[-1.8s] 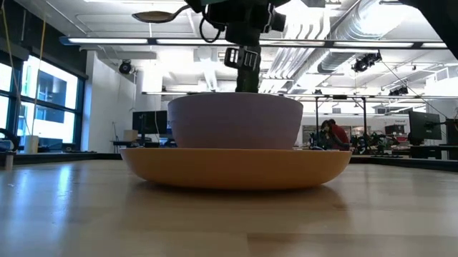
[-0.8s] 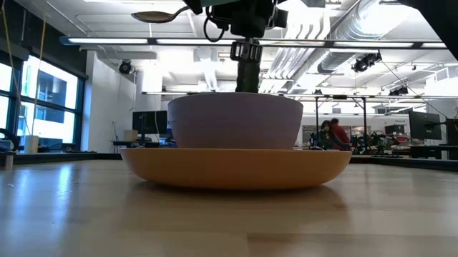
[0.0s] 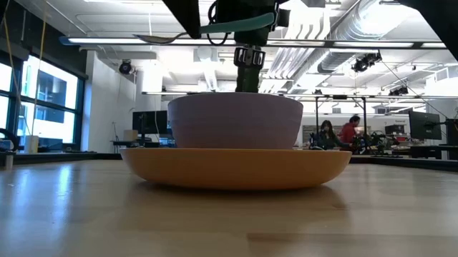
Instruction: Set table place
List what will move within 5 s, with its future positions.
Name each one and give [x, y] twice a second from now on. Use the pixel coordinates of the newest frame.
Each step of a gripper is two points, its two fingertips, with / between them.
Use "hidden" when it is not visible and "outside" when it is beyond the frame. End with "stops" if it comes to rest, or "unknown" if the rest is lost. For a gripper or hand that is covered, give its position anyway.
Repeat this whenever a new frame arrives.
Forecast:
spoon with teal handle: [205, 29] [205, 29] [205, 29] [203, 29] [205, 28] [206, 29] [218, 36] [266, 68] [283, 79] [304, 103] [282, 95]
robot's left gripper: [196, 38]/[196, 38] [196, 38]/[196, 38] [196, 38]/[195, 38] [195, 37]/[194, 37] [196, 37]/[196, 37] [198, 37]/[198, 36] [210, 26]/[207, 22] [185, 3]/outside stops
robot's right gripper: [245, 5]/[243, 22] outside/[245, 17] [248, 4]/[245, 22] [248, 24]/[246, 41] [243, 16]/[240, 33] [242, 33]/[242, 34] [245, 37]/[245, 37] [303, 62]/[303, 63] [319, 59]/[319, 60] [338, 92]/[338, 93] [323, 86]/[323, 86]

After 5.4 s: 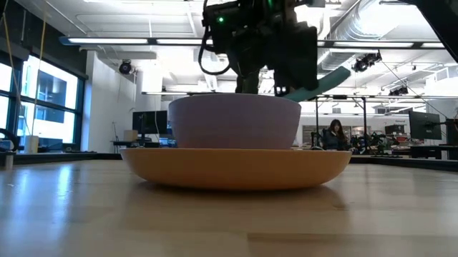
spoon with teal handle: [281, 100] [281, 109] stops
robot's left gripper: [186, 1]/outside [186, 1]/outside [185, 1]/outside [184, 3]/outside [149, 28]/[145, 26] [133, 57]/[134, 58] [126, 50]/[121, 49] [115, 57]/[108, 55] stops
robot's right gripper: [316, 92]/[316, 97] [296, 73]/[296, 86] [281, 73]/[284, 75] [293, 95]/[301, 99] [302, 131]/[311, 135] [307, 135]/[317, 138] [305, 152]/[316, 155] [307, 165]/[317, 168] [314, 172]/[318, 173] [324, 170]/[325, 170] [344, 143]/[344, 143]

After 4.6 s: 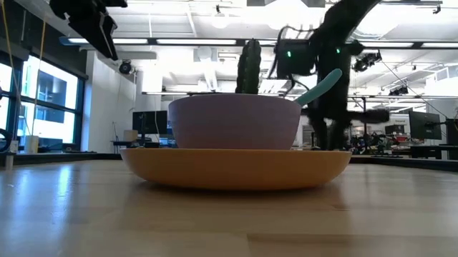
fork with red handle: hidden hidden [391, 138] [381, 163] [386, 179] [383, 179] stops
robot's left gripper: [115, 60]/[109, 58] [116, 59]/[110, 57] [116, 59]/[111, 57] [116, 60]/[111, 57] [116, 60]/[110, 57] [116, 60]/[110, 57] [116, 60]/[110, 57] [115, 58]/[111, 57] [108, 43]/[108, 43] [109, 32]/[109, 32] [105, 31]/[105, 31]
robot's right gripper: [325, 163]/[325, 163] [353, 142]/[353, 142] [366, 145]/[366, 145] [363, 165]/[363, 165] [362, 180]/[362, 180] [357, 179]/[363, 179] [353, 167]/[363, 167] [381, 104]/[381, 104] [368, 33]/[368, 33] outside [368, 5]/[368, 5]

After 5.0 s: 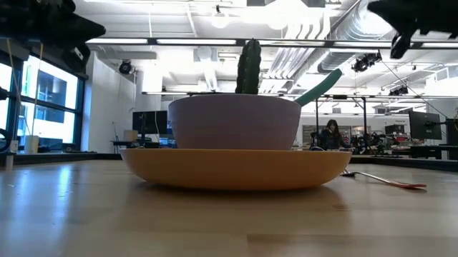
robot's left gripper: [105, 31]/[105, 31] [100, 44]/[100, 44] [107, 58]/[107, 58] [121, 64]/[121, 64] [122, 66]/[122, 65] [101, 45]/[101, 44] [109, 51]/[109, 51] stops
robot's right gripper: [368, 5]/[368, 5] [364, 56]/[364, 56] [363, 64]/[363, 64] [361, 66]/[361, 66] [365, 84]/[365, 84] [361, 73]/[361, 73] [354, 77]/[354, 77] [354, 80]/[354, 80] stops

